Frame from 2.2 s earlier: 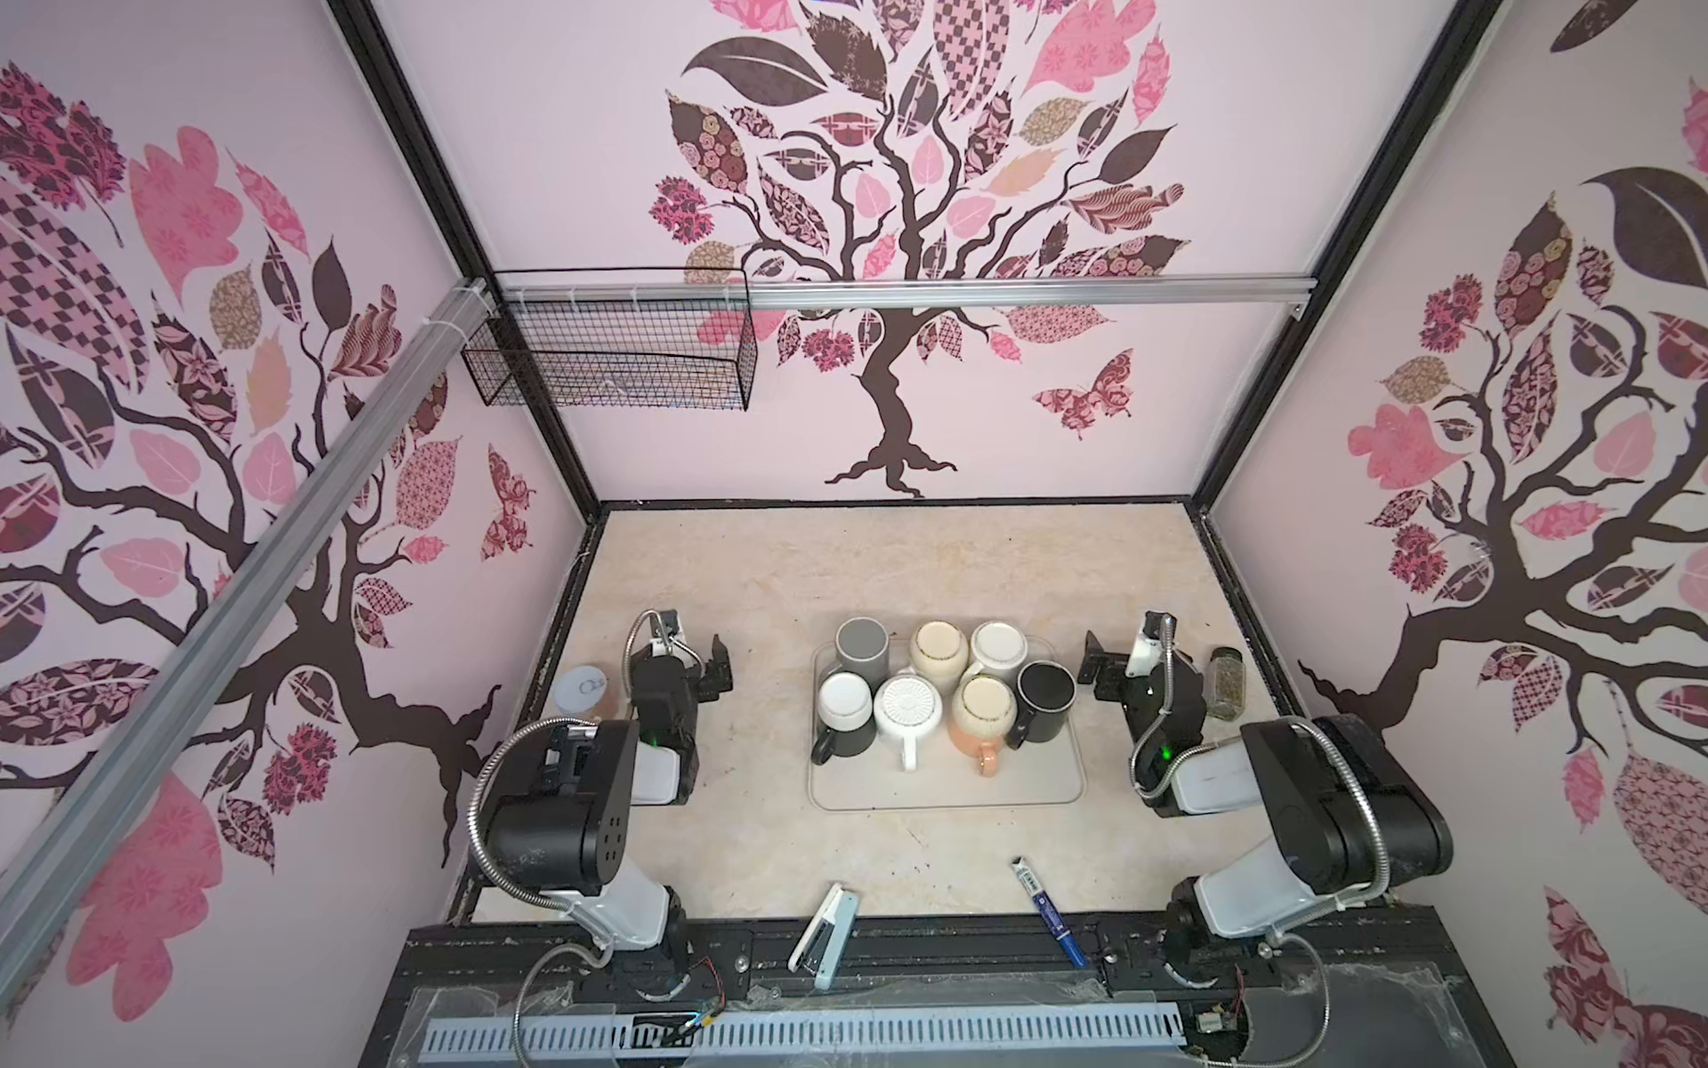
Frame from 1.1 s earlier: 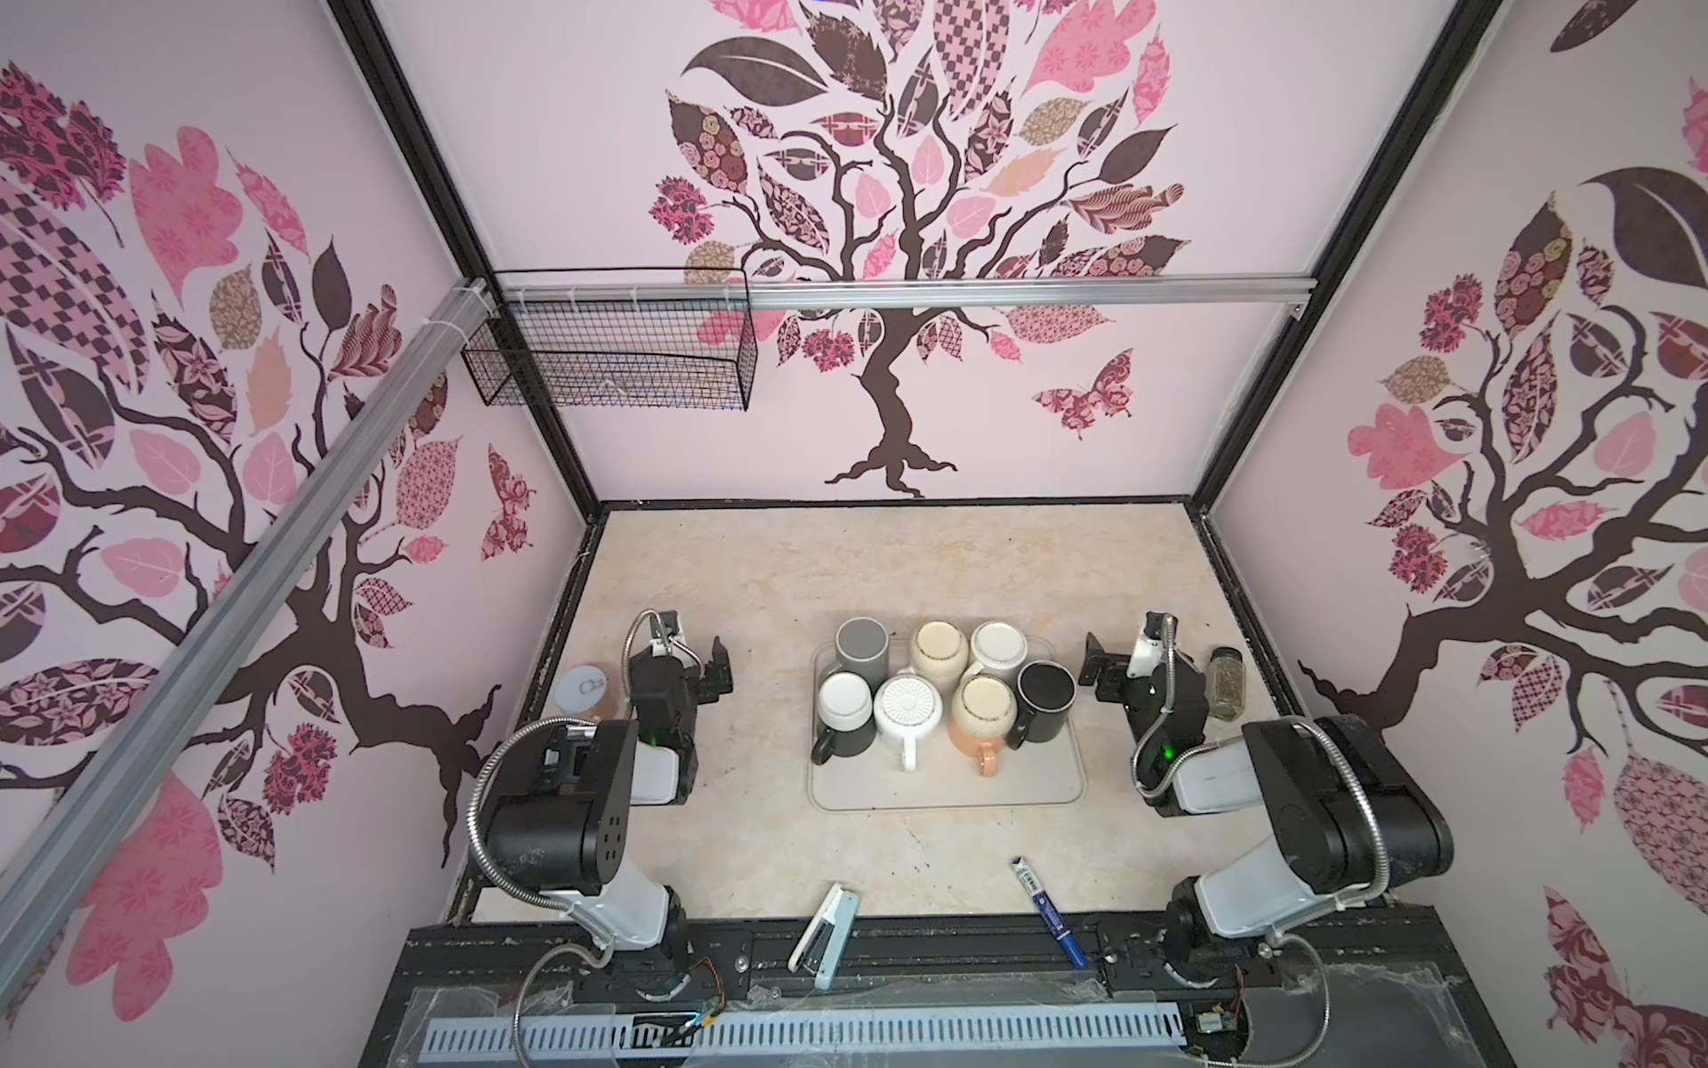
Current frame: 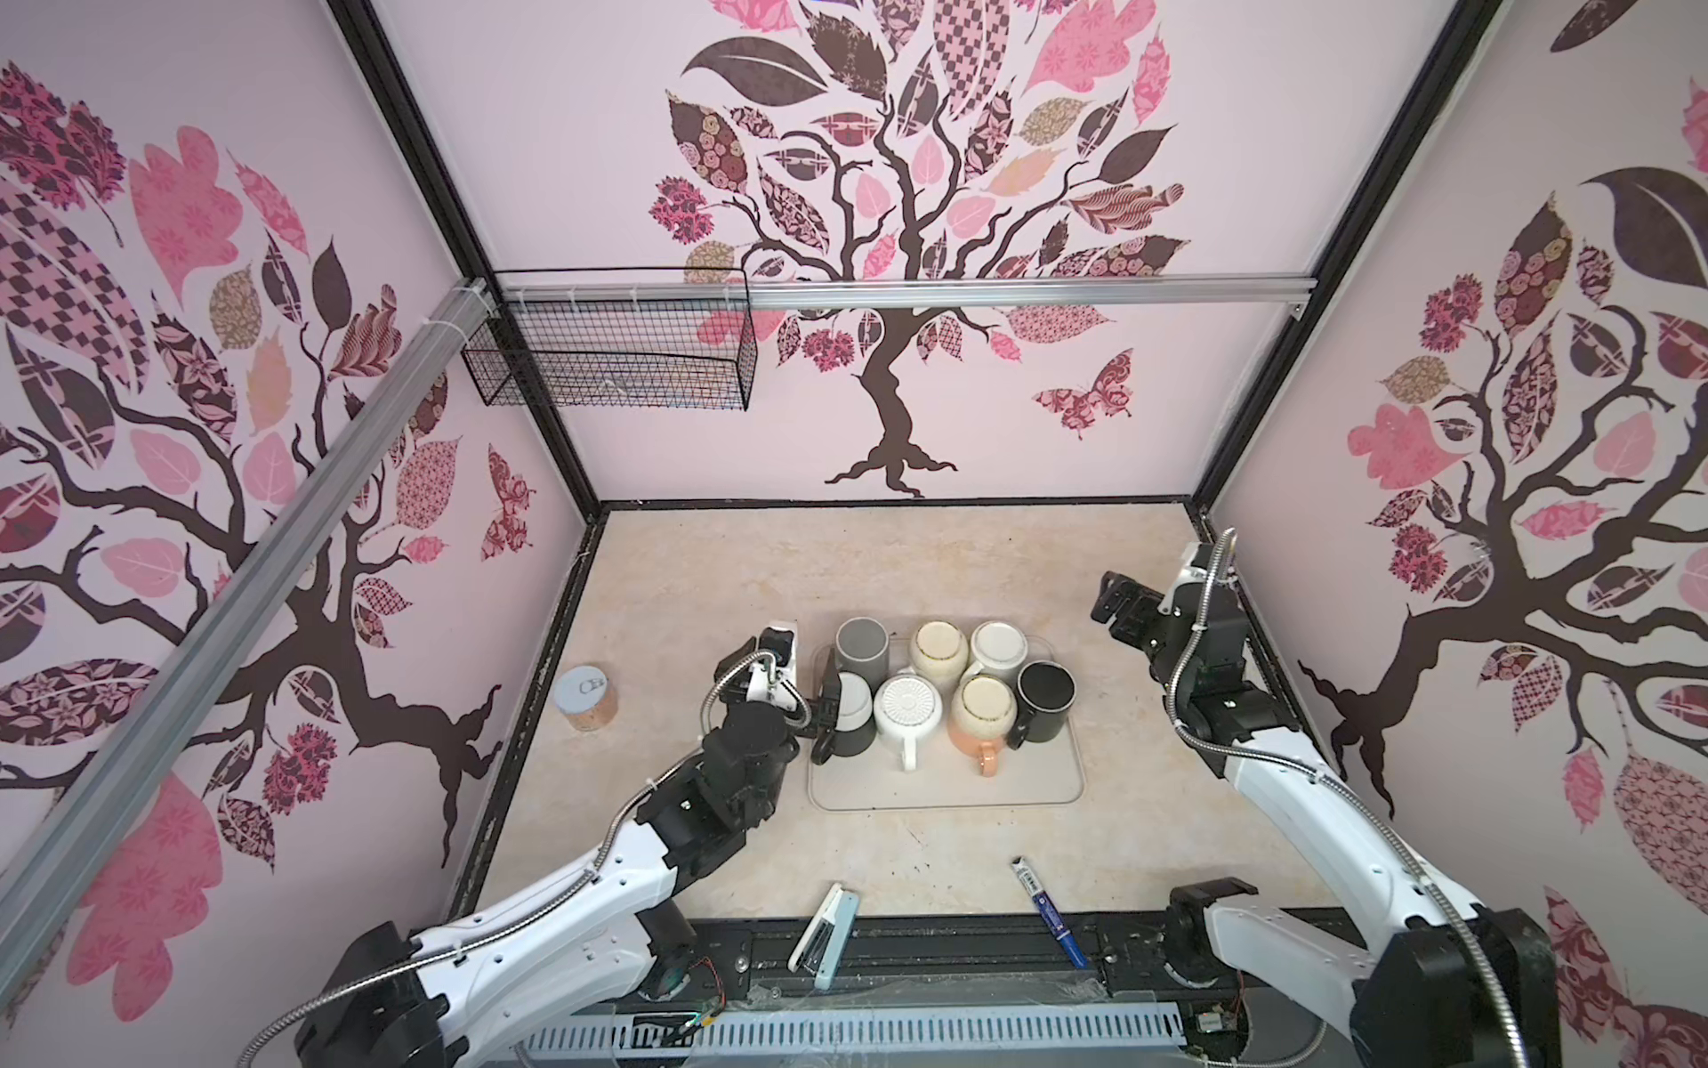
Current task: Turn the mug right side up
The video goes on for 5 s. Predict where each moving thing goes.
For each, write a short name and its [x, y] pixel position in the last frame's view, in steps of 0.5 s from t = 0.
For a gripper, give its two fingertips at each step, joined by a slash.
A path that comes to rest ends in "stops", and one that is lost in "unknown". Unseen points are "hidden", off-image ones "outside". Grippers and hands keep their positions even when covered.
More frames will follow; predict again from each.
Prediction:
left gripper: [779, 665]/[833, 673] [790, 692]/[833, 692] [811, 721]/[847, 727] [812, 728]/[845, 737] [814, 735]/[848, 745] stops
right gripper: [1102, 577]/[1145, 585] [1008, 658]/[1048, 656] [1002, 693]/[1041, 688] [1003, 709]/[1040, 703] [1001, 712]/[1039, 707] [1001, 719]/[1038, 713] [1003, 721]/[1040, 716] [1003, 721]/[1041, 716] [1003, 721]/[1041, 716] [998, 720]/[1036, 714] [987, 716]/[1024, 710]

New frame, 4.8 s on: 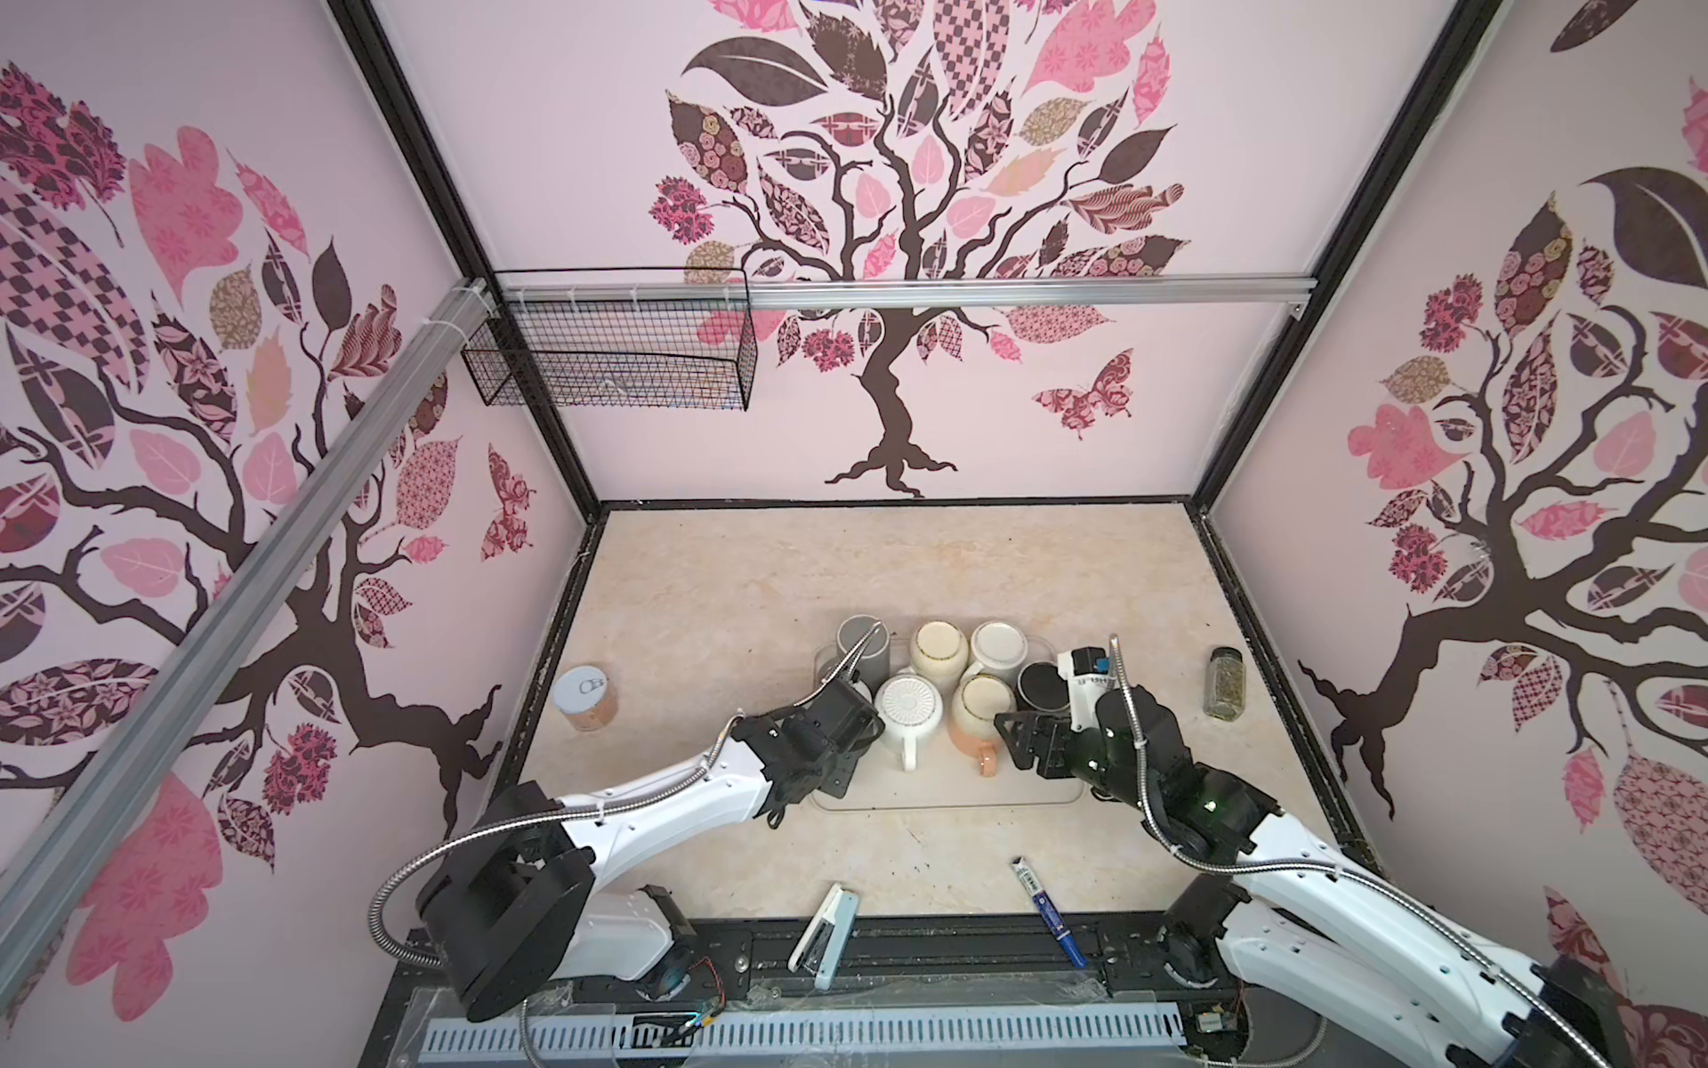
black mug with white base: [849, 713] [847, 675] [871, 613] [886, 584] [895, 570] [899, 565] [902, 561] [904, 560] [941, 542] [1006, 502] [1068, 530]
left gripper: [822, 748]/[838, 753] [830, 710]/[844, 716] [850, 650]/[866, 655] [869, 623]/[885, 630] [882, 611]/[898, 619] [887, 608]/[903, 616] [891, 606]/[907, 614] [874, 621]/[904, 626] [849, 649]/[887, 646] [831, 662]/[871, 659] [832, 673]/[870, 673]
right gripper: [993, 718]/[1030, 713] [972, 706]/[1008, 700] [945, 681]/[973, 671] [924, 665]/[949, 653] [911, 651]/[934, 637] [908, 635]/[927, 620] [905, 619]/[921, 603] [910, 610]/[922, 600] [947, 585]/[959, 579] [1014, 540]/[1027, 537] [1062, 563]/[1075, 563]

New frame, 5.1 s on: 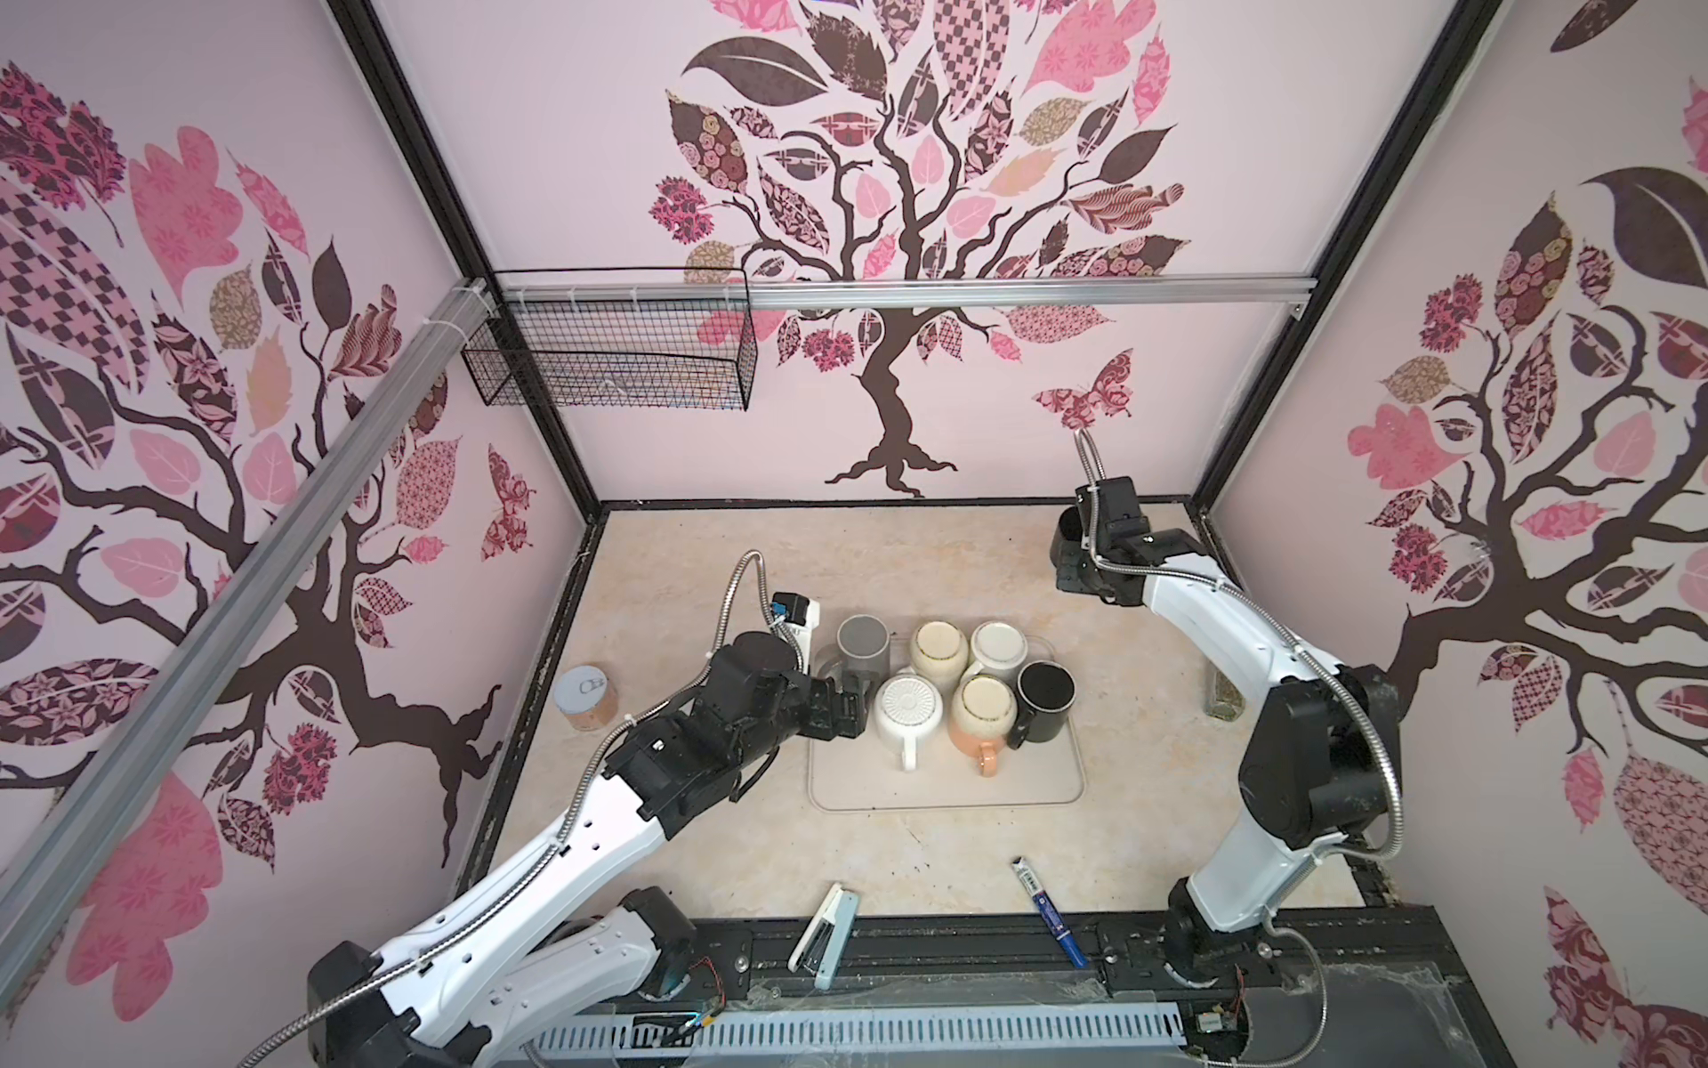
black mug with white base: [1081, 539] [1078, 571] stops
left gripper: [833, 676]/[870, 676] [841, 678]/[878, 678] [848, 686]/[886, 687] [856, 694]/[894, 696] [859, 698]/[896, 703] [855, 714]/[890, 721] [852, 732]/[886, 740] [858, 741]/[892, 749] [869, 742]/[904, 749] [888, 742]/[922, 748] [892, 744]/[923, 749]
right gripper: [1070, 571]/[1084, 571] [1070, 603]/[1084, 603] [1074, 605]/[1087, 605] [1077, 606]/[1090, 606] [1069, 607]/[1098, 607] [1006, 620]/[1043, 616] [963, 671]/[1001, 665] [969, 689]/[1007, 683] [978, 705]/[1015, 700] stops

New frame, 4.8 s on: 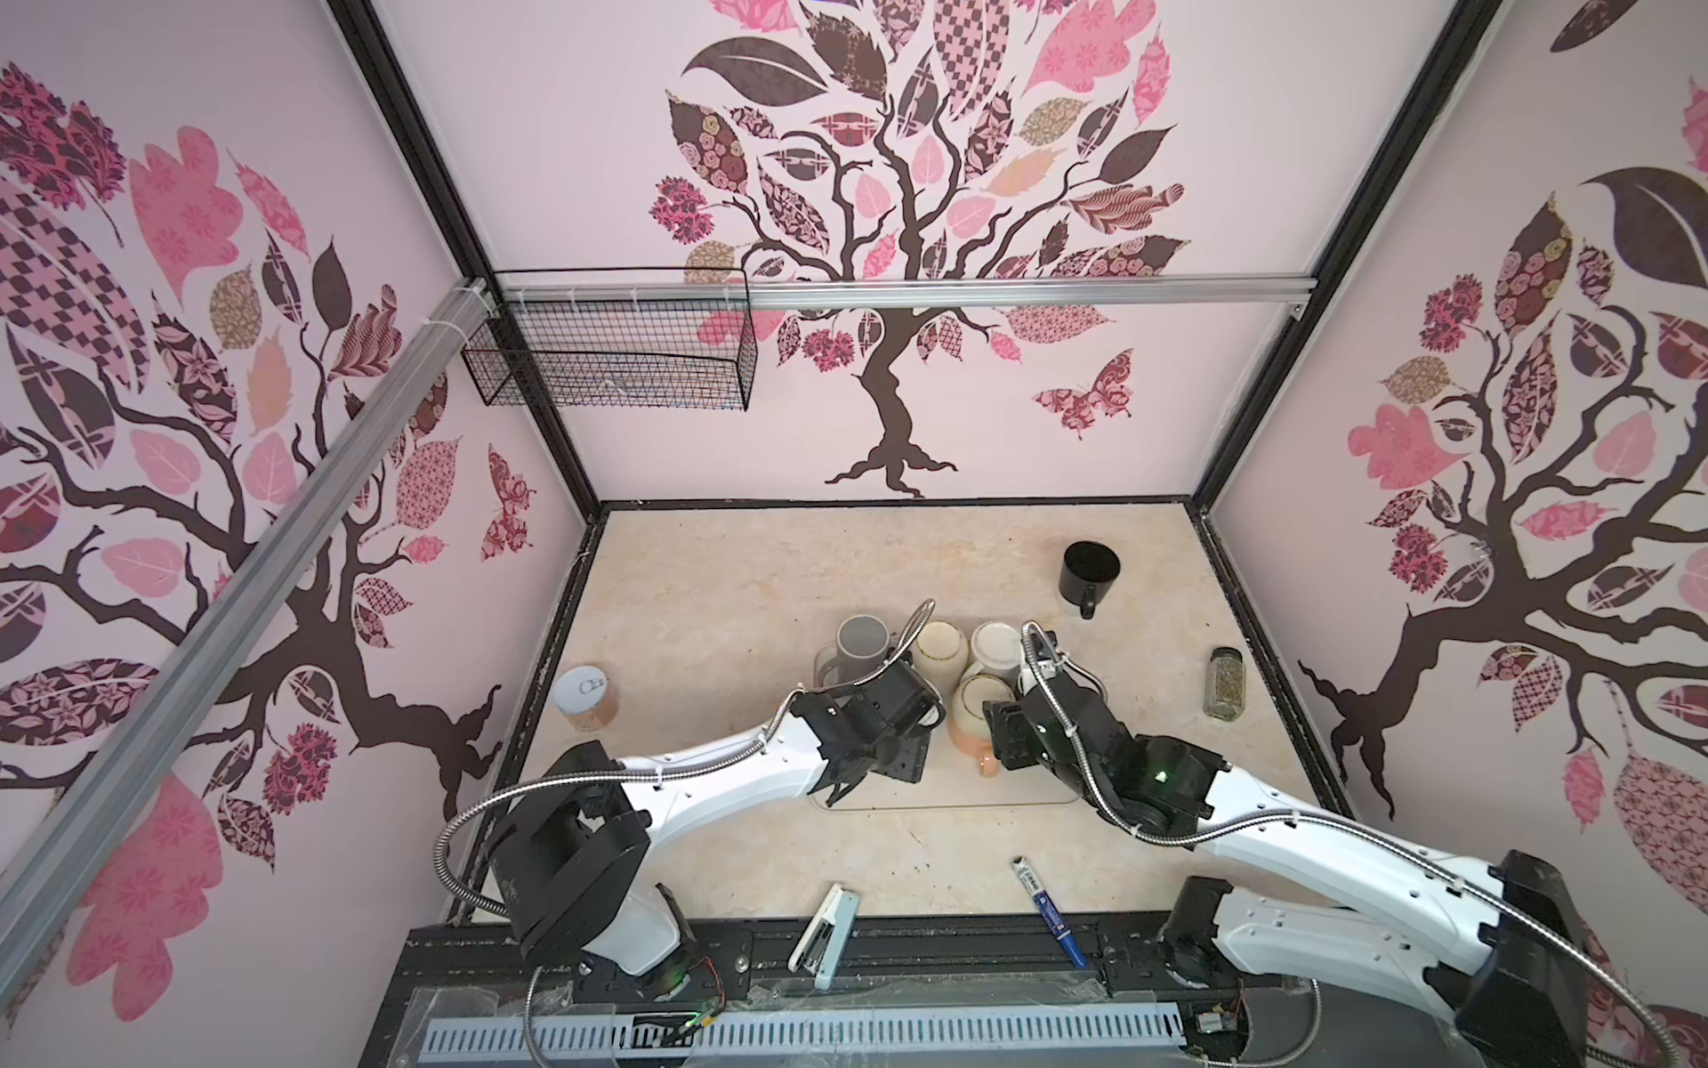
wide white mug: [907, 713] [907, 713] [907, 713] [911, 713] [913, 713] [911, 707] [906, 690] [900, 675] [924, 657] [949, 642] [957, 637]
left gripper: [894, 742]/[926, 748] [892, 745]/[920, 751] [894, 747]/[918, 753] [899, 748]/[916, 751] [902, 748]/[915, 750] [900, 743]/[914, 746] [895, 730]/[908, 732] [886, 716]/[900, 719] [902, 698]/[916, 702] [924, 683]/[937, 690] [933, 685]/[946, 693]
right gripper: [985, 705]/[1020, 700] [985, 705]/[1020, 700] [985, 707]/[1020, 702] [985, 709]/[1020, 704] [985, 710]/[1020, 705] [979, 719]/[1013, 712] [968, 728]/[1001, 719] [957, 734]/[989, 724] [951, 723]/[979, 712] [946, 711]/[968, 699] [947, 698]/[966, 685]

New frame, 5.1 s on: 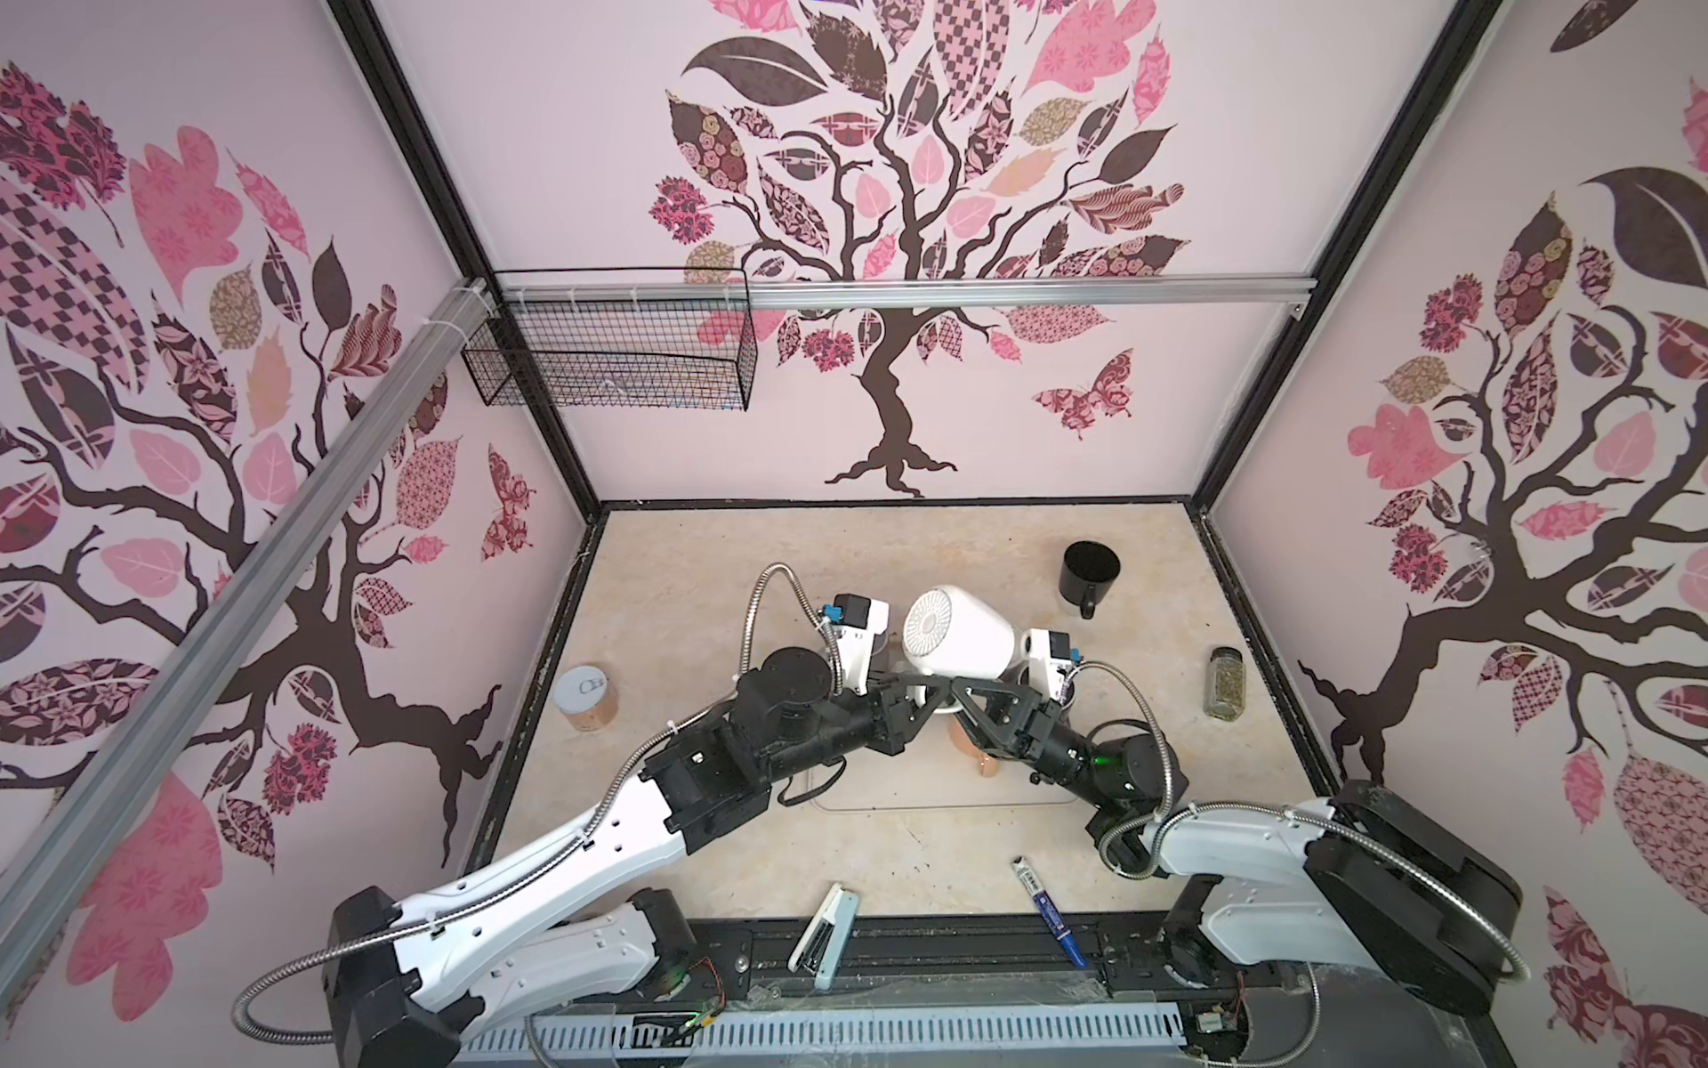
wide white mug: [958, 635] [931, 611] [916, 611] [923, 601] [974, 553] [1014, 505] [1019, 507] [1016, 528] [1020, 541] [1023, 553] [1028, 566]
left gripper: [934, 686]/[947, 694] [929, 670]/[955, 676] [899, 674]/[935, 677] [851, 681]/[892, 683] [821, 679]/[861, 679] stops
right gripper: [947, 694]/[966, 681] [947, 657]/[961, 646] [935, 651]/[947, 641] [944, 638]/[955, 628] [986, 585]/[1000, 578] [1021, 531]/[1034, 527] [1025, 533]/[1039, 530] [1022, 553]/[1036, 550] [1023, 566]/[1037, 565] [1024, 579]/[1038, 579] [1025, 593]/[1043, 593]

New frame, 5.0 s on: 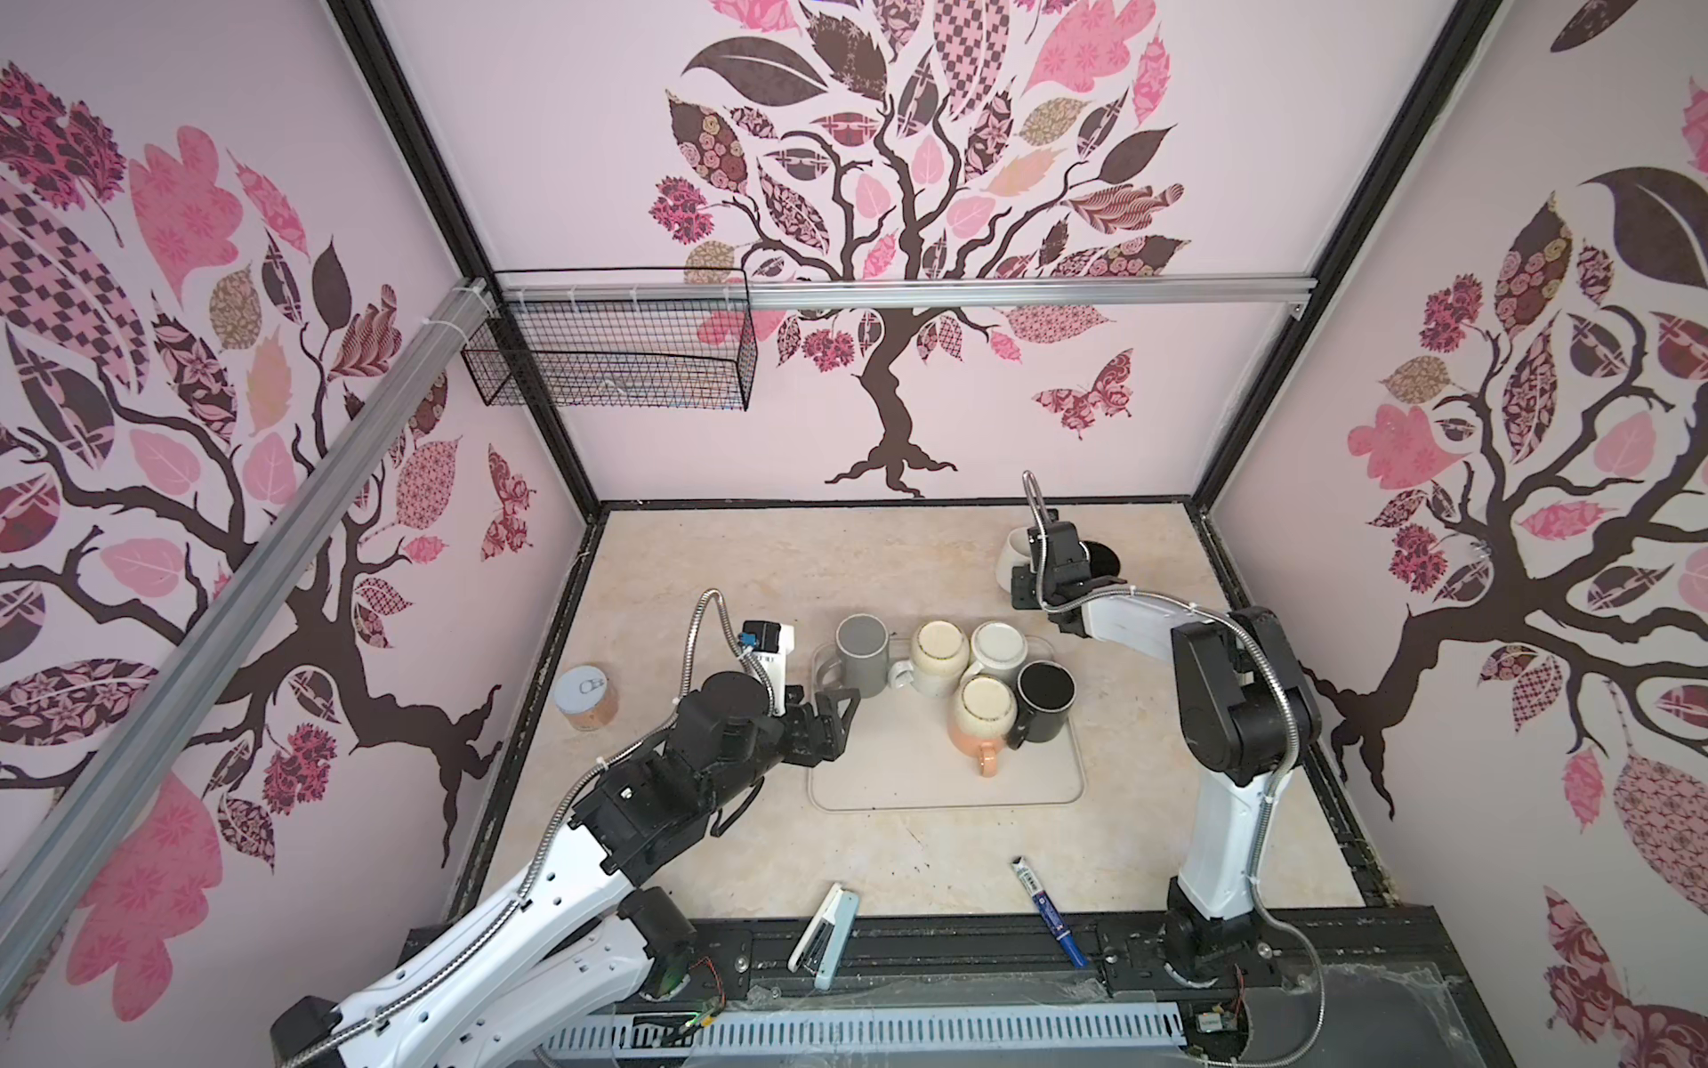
right gripper: [1025, 593]/[1043, 593] [1022, 603]/[1054, 603] [1038, 577]/[1073, 574] [982, 637]/[1017, 630] stops

